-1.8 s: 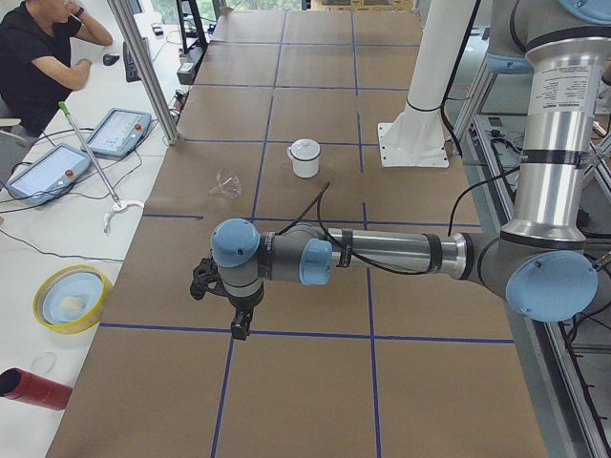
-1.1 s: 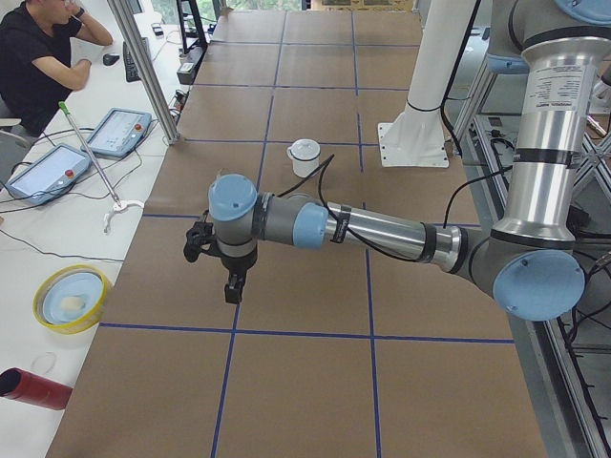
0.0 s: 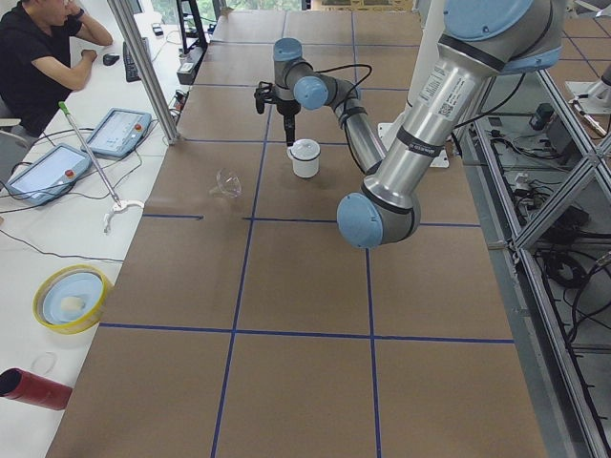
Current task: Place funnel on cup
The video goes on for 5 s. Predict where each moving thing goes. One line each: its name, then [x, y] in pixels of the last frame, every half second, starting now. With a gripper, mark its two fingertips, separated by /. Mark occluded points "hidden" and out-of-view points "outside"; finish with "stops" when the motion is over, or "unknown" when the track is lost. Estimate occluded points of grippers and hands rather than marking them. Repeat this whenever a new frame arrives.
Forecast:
white round lid: [305, 149] [305, 149] [305, 149] [305, 148] [305, 148] [305, 149] [306, 152] [306, 155] [299, 178] [294, 193] [291, 202]
robot's left gripper: [288, 148]/[288, 130] [302, 142]/[301, 125] [307, 149]/[307, 135] [307, 150]/[307, 139] [308, 148]/[308, 141] [307, 143]/[307, 137] [306, 138]/[306, 132] [308, 153]/[309, 147] [303, 174]/[305, 167] [293, 196]/[295, 190] [291, 203]/[294, 196]

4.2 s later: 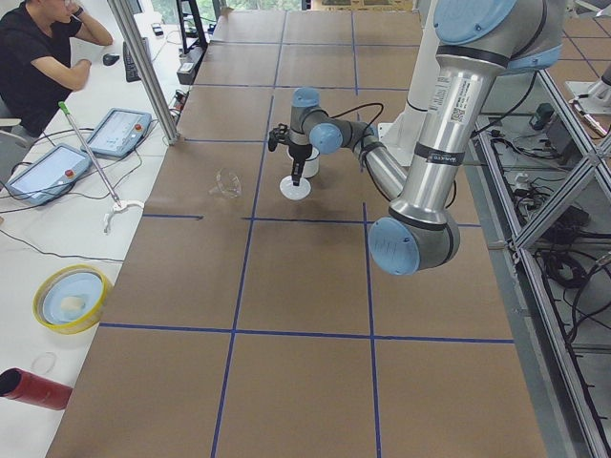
white round lid: [295, 188] [293, 197] [290, 205] stops
robot's left gripper: [297, 185]/[299, 178] [292, 201]/[294, 194] [290, 202]/[294, 191] [277, 191]/[281, 174] [268, 179]/[263, 160] [248, 181]/[234, 160] [238, 181]/[223, 162] [236, 180]/[219, 162] [230, 182]/[215, 165] [223, 178]/[217, 170] [219, 171]/[218, 170]

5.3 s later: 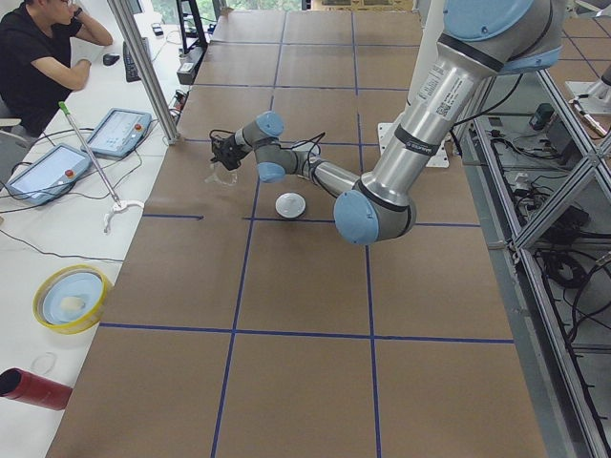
clear funnel: [222, 173] [247, 162] [271, 152] [295, 140] [309, 132] [309, 132] [308, 140] [306, 147] stops
robot's left gripper: [215, 160]/[214, 159] [225, 145]/[224, 144] [253, 136]/[253, 135] [295, 132]/[295, 131] [311, 123]/[310, 122] [311, 124]/[311, 123] [314, 128]/[314, 128] [314, 133]/[314, 129] [313, 134]/[314, 119] [287, 134]/[290, 115] [246, 189]/[257, 168]

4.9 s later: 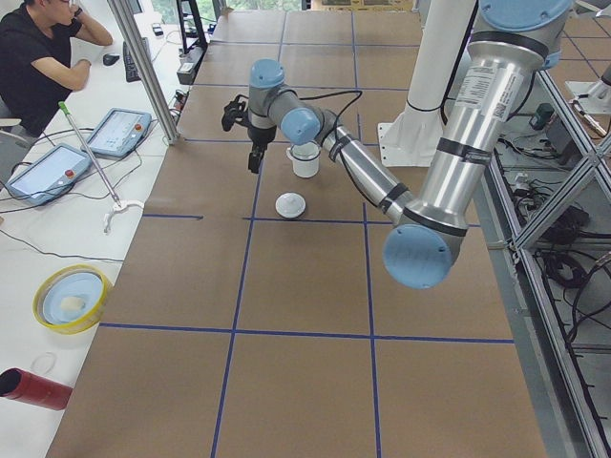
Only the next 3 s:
robot's left gripper: [253, 177]/[262, 155] [221, 274]/[237, 248] [266, 343]/[275, 309] [283, 351]/[290, 317] stops

